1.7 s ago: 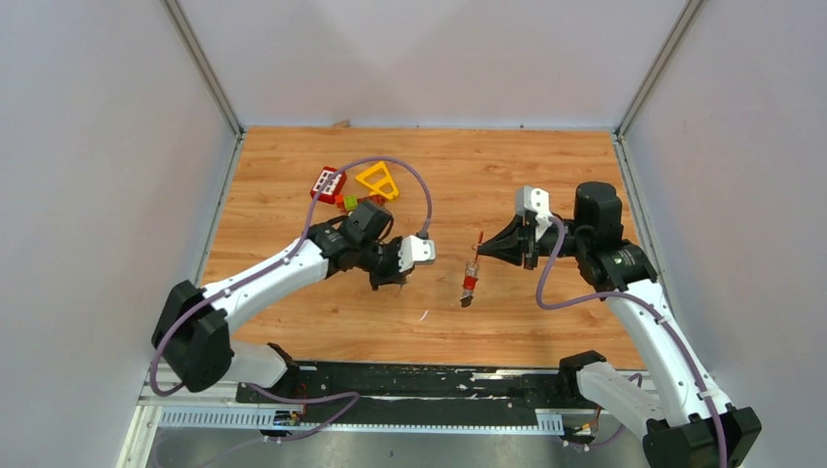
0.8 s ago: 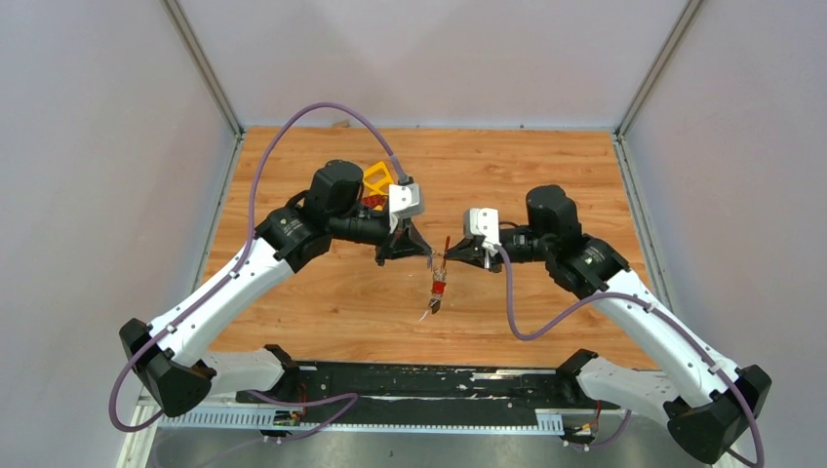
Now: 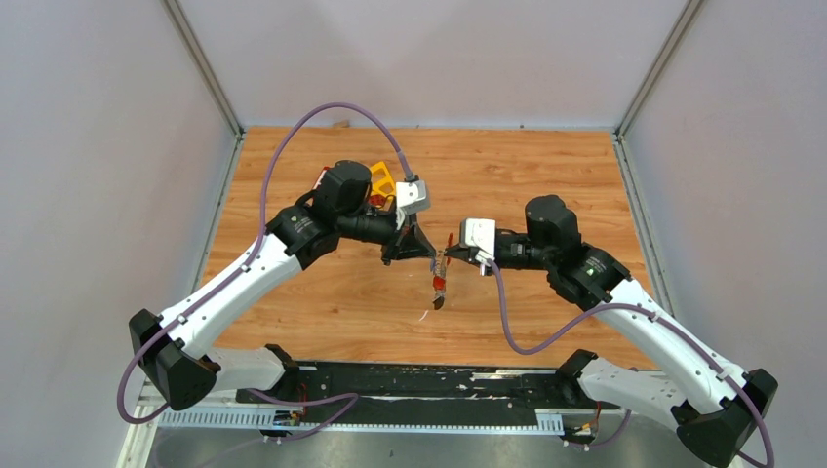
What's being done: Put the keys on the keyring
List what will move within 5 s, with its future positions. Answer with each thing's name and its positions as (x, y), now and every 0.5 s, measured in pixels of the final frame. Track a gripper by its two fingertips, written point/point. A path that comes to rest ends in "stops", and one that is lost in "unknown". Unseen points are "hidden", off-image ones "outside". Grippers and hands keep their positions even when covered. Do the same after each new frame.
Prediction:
robot's left gripper: (436, 254)/(436, 254) (436, 252)/(436, 252) (435, 251)/(435, 251) (435, 251)/(435, 251) (439, 257)/(439, 257) (440, 256)/(440, 256) (430, 244)/(431, 261) (428, 236)/(426, 262) (433, 247)/(431, 266) (438, 255)/(436, 265) (438, 261)/(438, 262)

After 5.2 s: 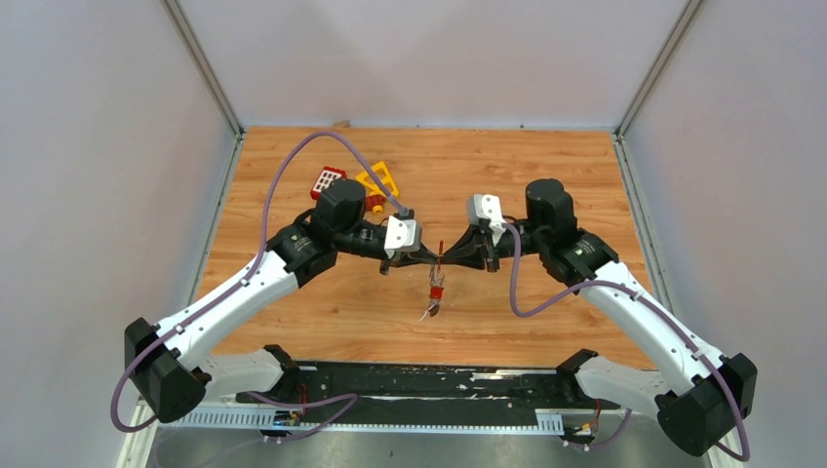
keyring with red-tagged keys: (437, 284) (424, 273) (422, 273) (423, 278) (426, 288) (428, 287) (430, 286) (432, 282) (433, 285) (427, 279) (425, 280)
key with blue tag: (433, 274) (420, 261) (417, 265) (416, 269) (418, 271) (422, 273) (425, 274) (426, 272) (427, 269) (418, 261) (416, 263)
robot's left gripper: (438, 261)/(438, 261) (424, 248)/(424, 248) (416, 256)/(416, 256) (420, 259)/(420, 259) (422, 260)/(422, 260) (423, 257)/(425, 266) (425, 251)/(425, 265) (430, 256)/(430, 264) (431, 258)/(432, 260) (427, 254)/(427, 254) (420, 251)/(420, 251)
robot's right gripper: (439, 260)/(439, 259) (441, 262)/(441, 245) (433, 256)/(432, 239) (425, 259)/(424, 247) (423, 259)/(422, 256) (425, 258)/(425, 257) (429, 255)/(429, 254) (430, 255)/(430, 254) (431, 255)/(431, 254) (436, 259)/(435, 245) (437, 259)/(437, 238)

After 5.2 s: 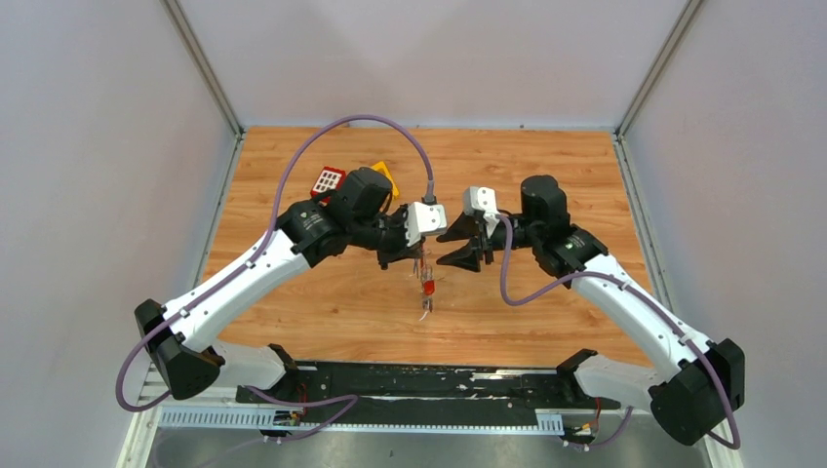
keyring with red-tagged keys: (426, 282) (425, 278) (428, 288) (431, 284) (431, 281) (440, 287) (438, 283) stops
key with blue tag: (417, 268) (416, 270) (420, 271) (421, 272) (428, 273) (433, 268) stops
robot's left gripper: (421, 255)/(421, 255) (424, 261)/(424, 261) (426, 262)/(426, 262) (427, 263)/(427, 263) (426, 258)/(427, 268) (427, 246)/(428, 265) (433, 253)/(433, 258) (435, 256)/(435, 256) stops
robot's right gripper: (436, 260)/(435, 241) (430, 261)/(429, 250) (428, 260)/(428, 258) (428, 261)/(428, 257) (432, 257)/(431, 256) (437, 254)/(437, 253) stops

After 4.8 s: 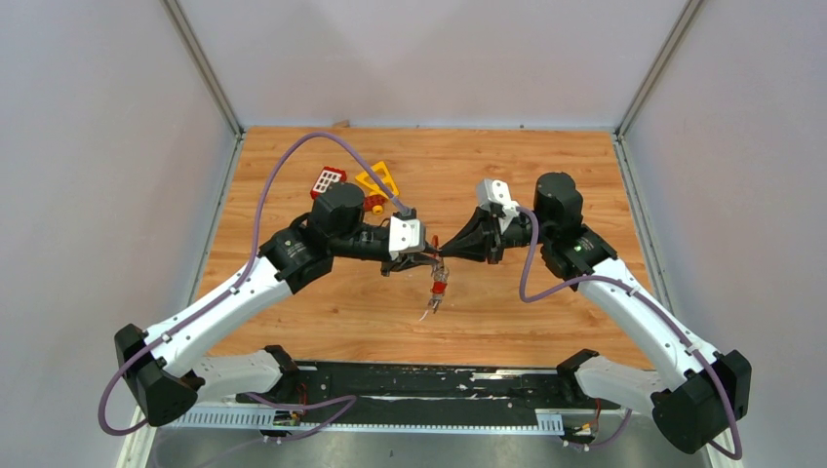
robot's left gripper: (439, 254)/(439, 261) (440, 256)/(440, 256) (427, 239)/(427, 239) (420, 251)/(420, 251) (425, 258)/(425, 258) stops

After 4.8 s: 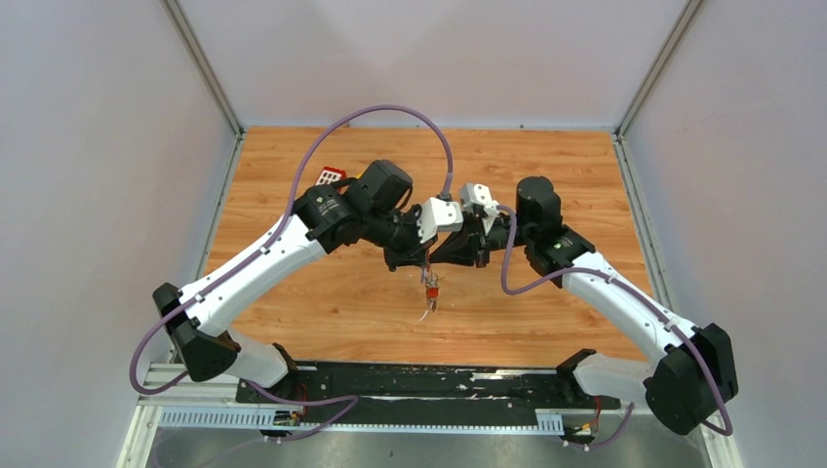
robot's left gripper: (427, 264)/(427, 264) (427, 265)/(427, 265) (426, 265)/(426, 265) (420, 257)/(421, 266) (429, 249)/(429, 262) (439, 251)/(439, 256) stops

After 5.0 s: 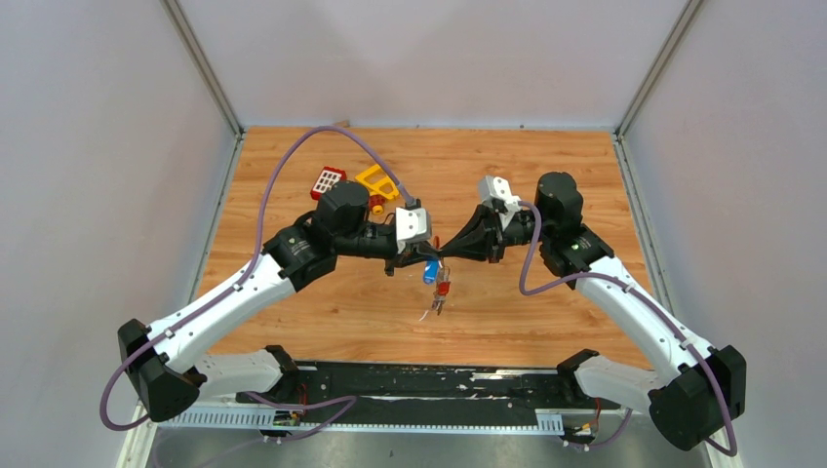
keyring with red-tagged keys: (442, 282) (437, 275) (427, 273) (430, 282) (430, 284) (429, 283) (431, 285) (436, 283) stops
key with blue tag: (430, 270) (421, 263) (412, 265) (411, 270) (413, 271) (414, 272) (418, 270) (426, 263) (430, 265) (432, 267) (436, 270)
robot's left gripper: (441, 257)/(441, 257) (433, 249)/(433, 249) (424, 250)/(424, 250) (421, 258)/(421, 258) (425, 259)/(425, 259) (425, 260)/(425, 260) (426, 260)/(426, 260) (421, 252)/(422, 263) (426, 246)/(428, 255) (434, 250)/(434, 254) (436, 256)/(436, 257)

